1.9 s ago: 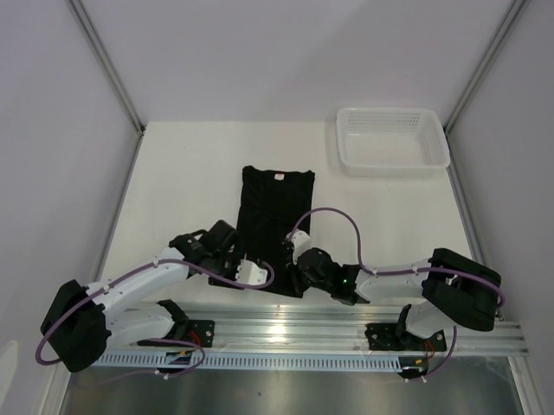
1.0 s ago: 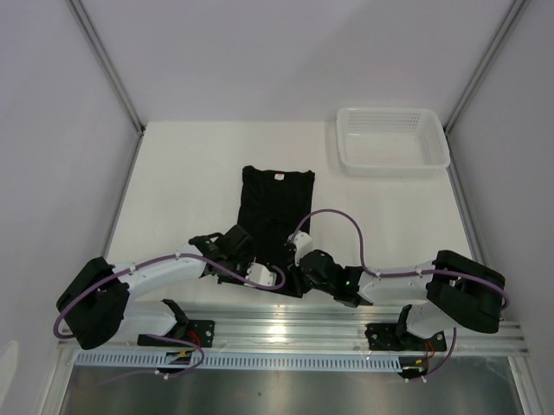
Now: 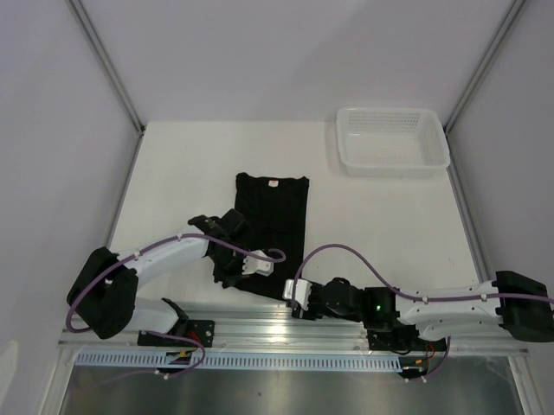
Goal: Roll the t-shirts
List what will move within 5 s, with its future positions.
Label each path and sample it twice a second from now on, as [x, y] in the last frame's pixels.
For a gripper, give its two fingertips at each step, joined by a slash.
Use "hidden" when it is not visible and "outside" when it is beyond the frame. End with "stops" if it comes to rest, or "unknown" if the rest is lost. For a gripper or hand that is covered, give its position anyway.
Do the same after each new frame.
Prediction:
robot's left gripper: [233, 284]/[233, 284] [233, 285]/[233, 285] [231, 285]/[231, 285] [228, 293]/[228, 293] [229, 283]/[229, 284] [227, 263]/[228, 270] [227, 270]/[227, 271] [232, 249]/[233, 251] [231, 279]/[232, 281] stops
robot's right gripper: [289, 305]/[292, 291] [290, 308]/[292, 294] [290, 298]/[290, 298] [293, 293]/[293, 293] [291, 286]/[291, 286] [289, 281]/[289, 281] [291, 282]/[291, 281] [293, 279]/[293, 278] [292, 279]/[295, 274] [295, 264]/[299, 257] [277, 284]/[277, 284]

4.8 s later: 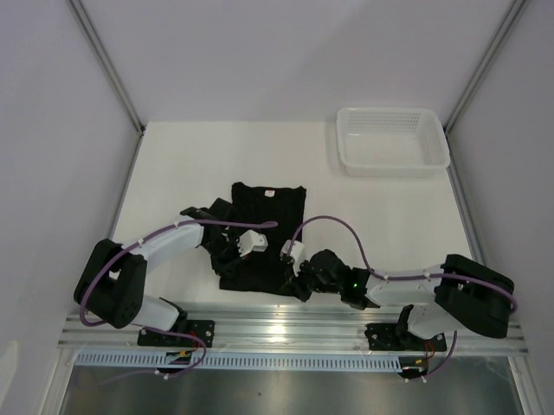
black t-shirt: [264, 240] [264, 240] [264, 241] [263, 241] [263, 242] [263, 242] [260, 245] [258, 246] [257, 250] stops
robot's left gripper: [233, 276]/[233, 278] [228, 274]/[228, 276] [230, 270]/[229, 279] [234, 278]/[232, 291] [232, 276]/[230, 289] [231, 281]/[231, 281] [229, 289]/[229, 289] [228, 289]/[228, 289] [224, 288]/[224, 288] [230, 294]/[230, 294] [229, 281]/[228, 285]
robot's right gripper: [280, 287]/[280, 287] [285, 280]/[285, 280] [290, 282]/[290, 282] [291, 282]/[291, 282] [292, 284]/[292, 284] [288, 291]/[291, 286] [291, 303]/[292, 292] [284, 301]/[284, 300] [288, 300]/[288, 300] [296, 289]/[296, 289] [293, 282]/[293, 282]

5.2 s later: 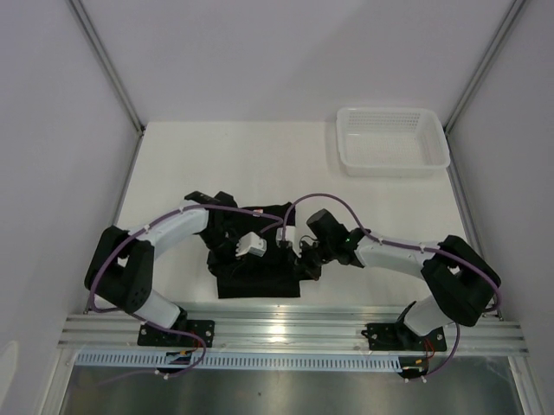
robot's left gripper: [228, 277]/[227, 283] [229, 261]/[228, 270] [233, 268]/[234, 273] [229, 272]/[231, 277] [229, 271]/[231, 277] [229, 271]/[231, 277] [229, 271]/[231, 277] [230, 270]/[232, 277] [228, 270]/[228, 281] [229, 275]/[224, 298] [227, 282]/[223, 302]
robot's right gripper: [292, 279]/[292, 279] [292, 275]/[292, 275] [292, 270]/[292, 270] [294, 264]/[297, 258] [288, 297]/[289, 287] [288, 292]/[288, 280] [286, 293]/[287, 276] [288, 286]/[288, 284] [287, 286]/[287, 286] [287, 291]/[287, 291] [287, 292]/[287, 292]

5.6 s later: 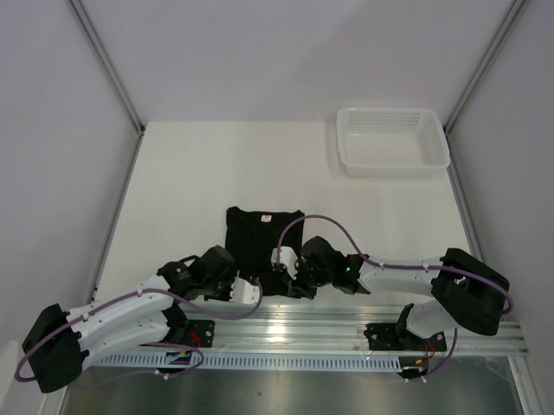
black t-shirt: [262, 254] [258, 271] stops
robot's left gripper: [227, 287]/[227, 287] [224, 304]/[224, 304] [220, 300]/[220, 300] [223, 293]/[223, 293] [223, 290]/[223, 291] [223, 286]/[222, 289] [224, 269]/[222, 281] [230, 287]/[226, 302] [229, 288]/[224, 305] [228, 291]/[224, 309] [227, 295]/[224, 313]
robot's right gripper: [288, 293]/[288, 293] [290, 306]/[290, 306] [286, 292]/[286, 292] [288, 287]/[289, 285] [291, 257]/[294, 251] [275, 283]/[275, 283] [277, 283]/[277, 283] [280, 281]/[280, 281] [281, 282]/[281, 282] [284, 299]/[288, 286] [291, 310]/[291, 295]

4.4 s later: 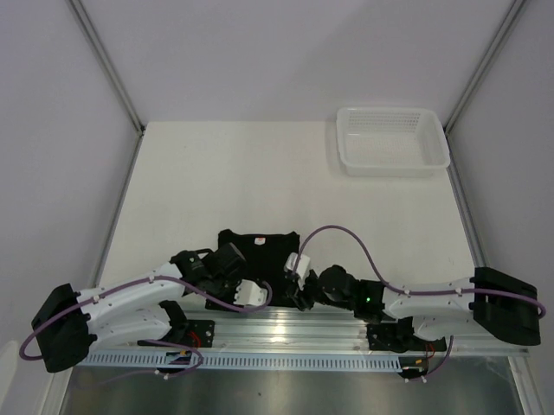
robot's left gripper: [229, 289]/[225, 307] [227, 295]/[223, 312] [227, 295]/[224, 313] [228, 292]/[223, 315] [227, 280]/[225, 305] [227, 282]/[225, 306] [228, 292]/[226, 301] [224, 297]/[224, 298] [221, 301]/[221, 302] [222, 287]/[222, 287] [222, 278]/[222, 278]
robot's right gripper: [280, 295]/[285, 284] [290, 310]/[291, 295] [292, 309]/[291, 296] [289, 299]/[289, 299] [290, 290]/[290, 290] [291, 290]/[291, 290] [292, 290]/[292, 290] [292, 292]/[292, 292] [294, 298]/[294, 298] [293, 284]/[293, 284] [292, 275]/[295, 269]

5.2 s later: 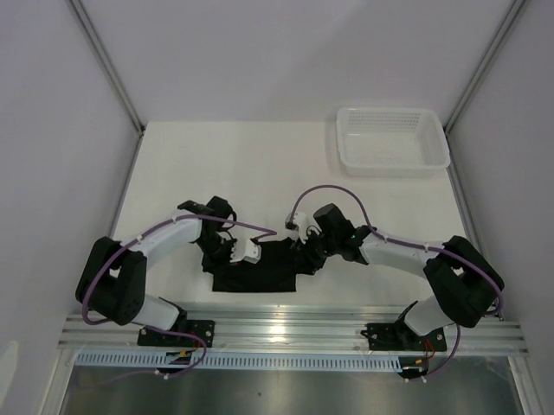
robot's left gripper: [222, 276]/[222, 277] [219, 275]/[219, 276] [221, 268]/[221, 271] [221, 266]/[221, 271] [221, 250]/[221, 258] [224, 276]/[224, 279] [227, 272]/[228, 275] [234, 261]/[236, 266] [236, 261]/[238, 264] [229, 258]/[231, 261] [227, 259]/[229, 262]
robot's right gripper: [294, 270]/[299, 262] [289, 273]/[289, 273] [264, 263]/[264, 263] [269, 269]/[269, 269] [269, 269]/[269, 269] [270, 269]/[270, 269] [272, 266]/[272, 266] [275, 266]/[275, 266] [273, 266]/[273, 266] [273, 265]/[273, 265] [264, 267]/[270, 257]

